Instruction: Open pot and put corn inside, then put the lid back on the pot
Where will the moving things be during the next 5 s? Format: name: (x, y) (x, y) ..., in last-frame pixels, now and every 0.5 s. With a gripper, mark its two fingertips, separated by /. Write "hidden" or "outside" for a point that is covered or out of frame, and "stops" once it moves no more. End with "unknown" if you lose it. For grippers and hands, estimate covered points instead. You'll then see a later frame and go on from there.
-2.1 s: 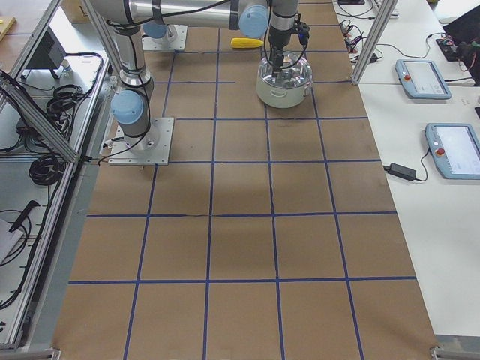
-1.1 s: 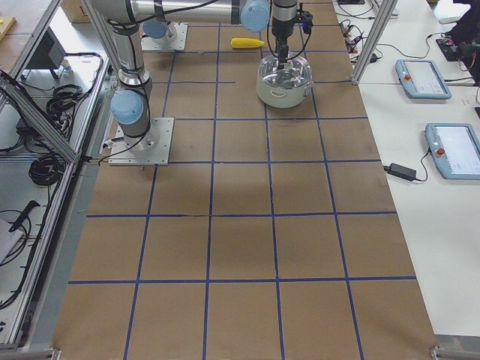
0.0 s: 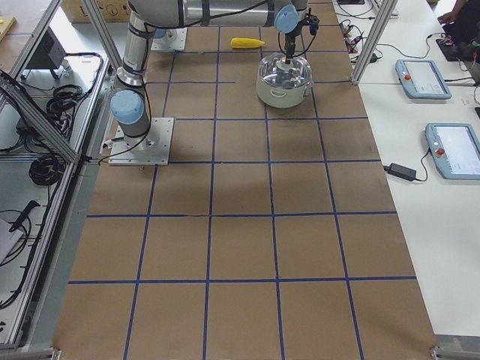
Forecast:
glass pot lid: (285, 70) (285, 70) (285, 70) (285, 70) (285, 69) (286, 61) (285, 62) (278, 70) (269, 74) (265, 73) (263, 73)
robot's left gripper: outside outside outside outside outside outside (253, 0)/(254, 10) (248, 24)/(248, 34) (245, 36)/(245, 46) stops
robot's right gripper: (287, 51)/(287, 64) (285, 52)/(286, 65) (287, 55)/(288, 67) (287, 57)/(287, 67) (286, 59)/(287, 65) (287, 50)/(288, 57) (291, 48)/(291, 56) (281, 58)/(281, 67) (270, 62)/(271, 71) (267, 61)/(268, 69) (266, 60)/(267, 68)

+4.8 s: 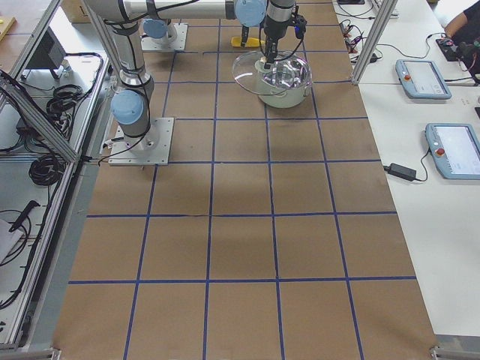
glass pot lid: (263, 73) (264, 73) (264, 73) (264, 74) (264, 77) (265, 80) (265, 82) (268, 73) (272, 64) (277, 65) (283, 67)
yellow corn cob: (247, 42) (256, 32) (264, 29) (274, 35) (280, 47) (287, 59) (286, 73) (284, 76) stops
robot's left gripper: (243, 41)/(243, 45) (250, 35)/(250, 38) (263, 24)/(264, 27) (269, 36)/(270, 39) (279, 54)/(280, 56) (280, 63)/(281, 66) (282, 61)/(284, 69) (285, 39)/(287, 49) (271, 3)/(273, 12) outside outside
robot's right gripper: (266, 60)/(267, 68) (266, 60)/(267, 68) (267, 61)/(267, 69) (267, 62)/(267, 70) (268, 65)/(268, 73) (269, 68)/(269, 76) (269, 68)/(269, 77) (270, 63)/(270, 71) (274, 51)/(275, 59) (282, 52)/(284, 59) (284, 55)/(286, 62)

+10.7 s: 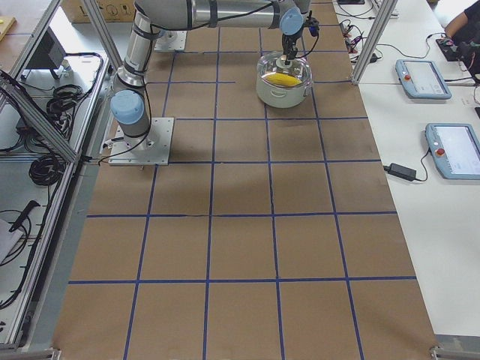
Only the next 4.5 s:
robot's right gripper: (285, 58)/(287, 65) (284, 58)/(286, 65) (285, 58)/(287, 65) (285, 59)/(287, 65) (286, 57)/(289, 65) (289, 54)/(292, 63) (296, 45)/(301, 59) (286, 48)/(290, 63) (275, 57)/(277, 72) (275, 60)/(277, 75)

